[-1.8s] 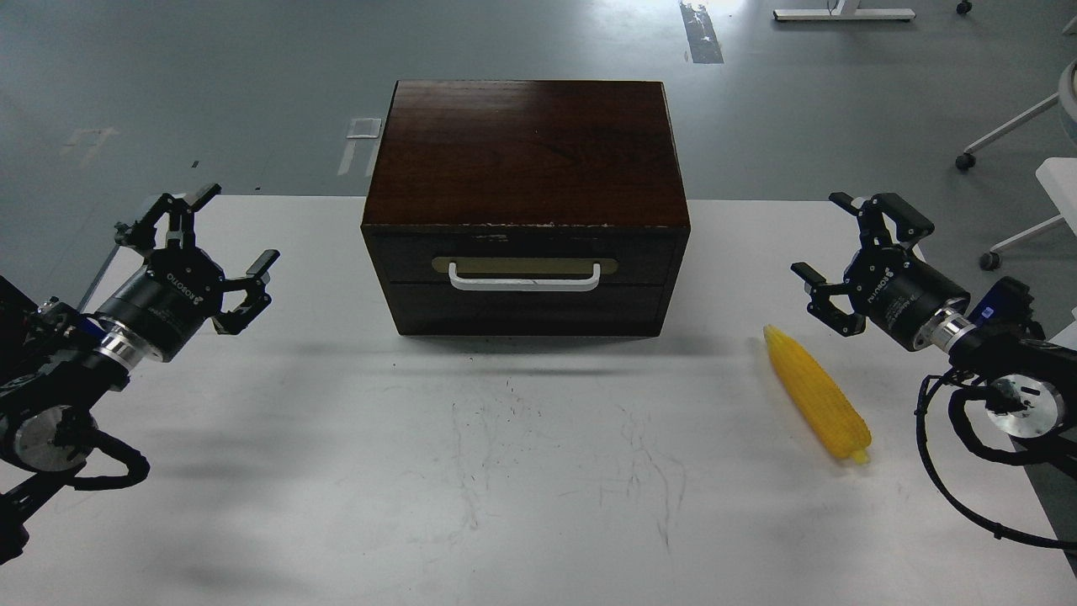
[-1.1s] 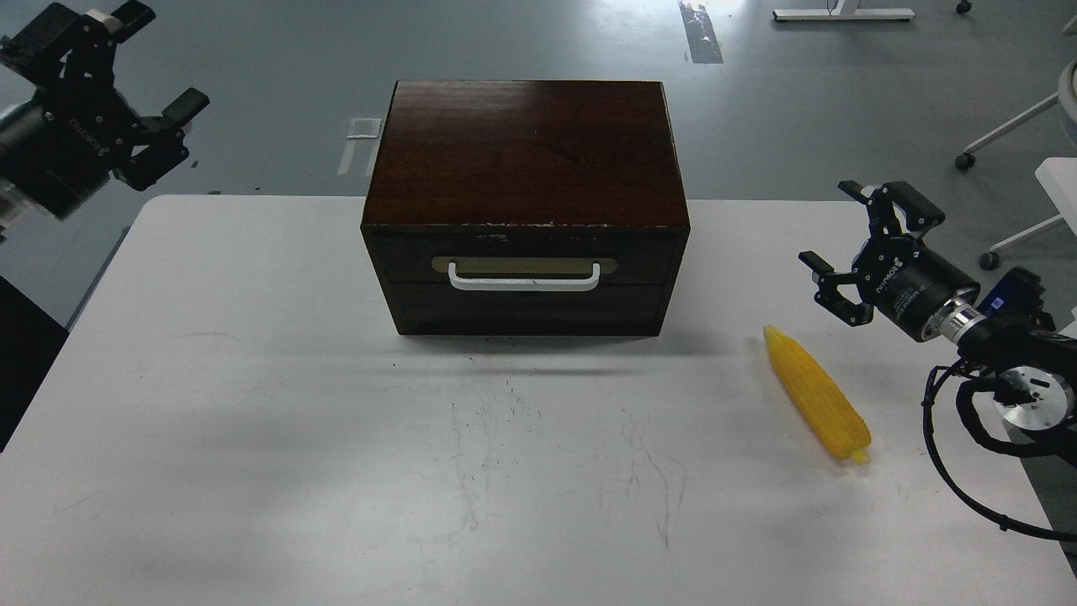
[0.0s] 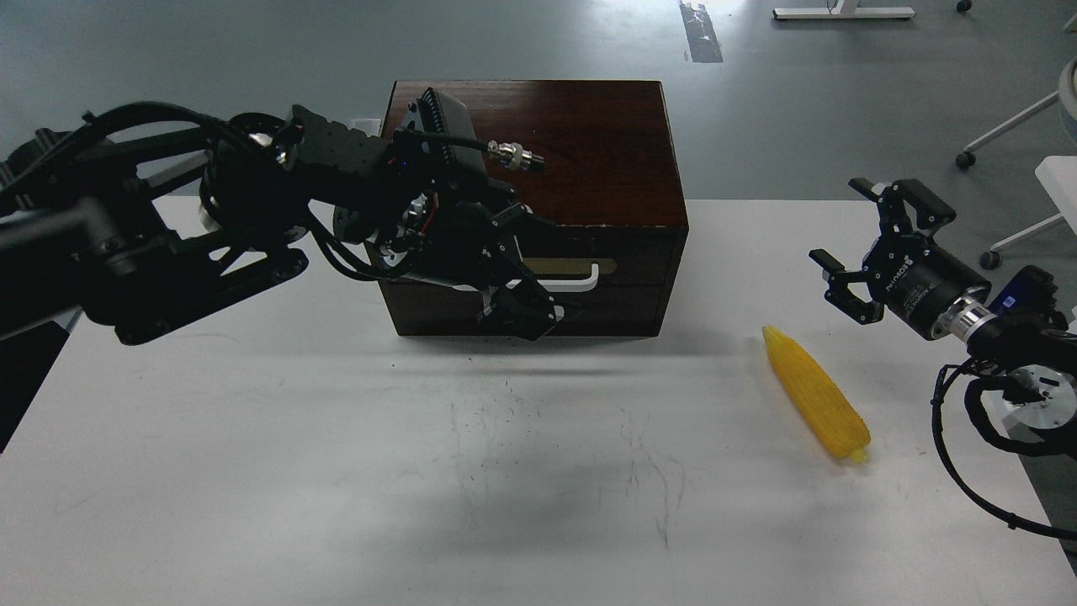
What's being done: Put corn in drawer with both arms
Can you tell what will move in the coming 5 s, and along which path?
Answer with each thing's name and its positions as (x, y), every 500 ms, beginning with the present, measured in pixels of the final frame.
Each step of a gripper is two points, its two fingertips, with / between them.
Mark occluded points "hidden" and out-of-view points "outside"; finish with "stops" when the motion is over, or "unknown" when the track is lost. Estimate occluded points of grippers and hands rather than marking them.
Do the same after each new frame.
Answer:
dark wooden drawer with white handle: (525, 256) (525, 256) (525, 256) (525, 256) (525, 267) (525, 282) stops
robot's left gripper: (580, 311)/(556, 237) (550, 338)/(536, 264) (538, 339)/(524, 268) (533, 350)/(520, 280) (552, 383)/(544, 308) (552, 431)/(552, 348) (567, 419)/(564, 335) (548, 117)/(535, 173) (266, 87)/(318, 164) (220, 141)/(282, 206) (229, 142)/(290, 207)
robot's right gripper: (860, 185)/(820, 249) (866, 184)/(826, 249) (867, 184)/(827, 249) (867, 187)/(827, 252) (867, 188)/(827, 253) (868, 189)/(828, 253) (869, 188)/(829, 252) (881, 186)/(840, 250) (872, 196)/(837, 260) (837, 284)/(863, 323) (814, 372)/(860, 374)

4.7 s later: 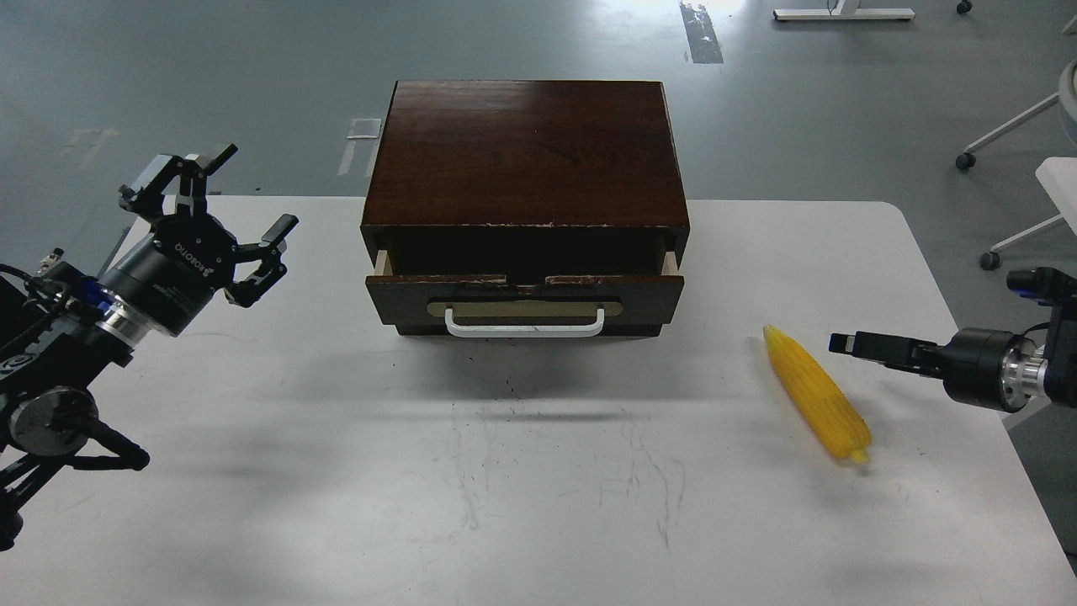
yellow corn cob: (818, 396) (819, 395) (813, 331) (729, 197) (593, 167) (525, 237) (521, 251) (532, 262) hidden hidden (525, 240)
robot's left gripper: (224, 141)/(284, 207) (227, 136)/(289, 201) (227, 135)/(289, 200) (223, 131)/(286, 196) (214, 122)/(280, 188) (199, 115)/(265, 183) (191, 109)/(259, 177) (189, 108)/(257, 176) (188, 107)/(256, 175) (195, 109)/(263, 178) (207, 116)/(274, 183)
robot's right gripper: (833, 339)/(877, 354) (809, 388)/(831, 387) (811, 387)/(811, 387) (760, 154)/(760, 154) (576, 195)/(576, 195) (544, 250)/(544, 250) (547, 265)/(548, 243) (551, 281)/(554, 227) (546, 244)/(556, 181) (656, 59)/(700, 72) (809, 105)/(792, 170)

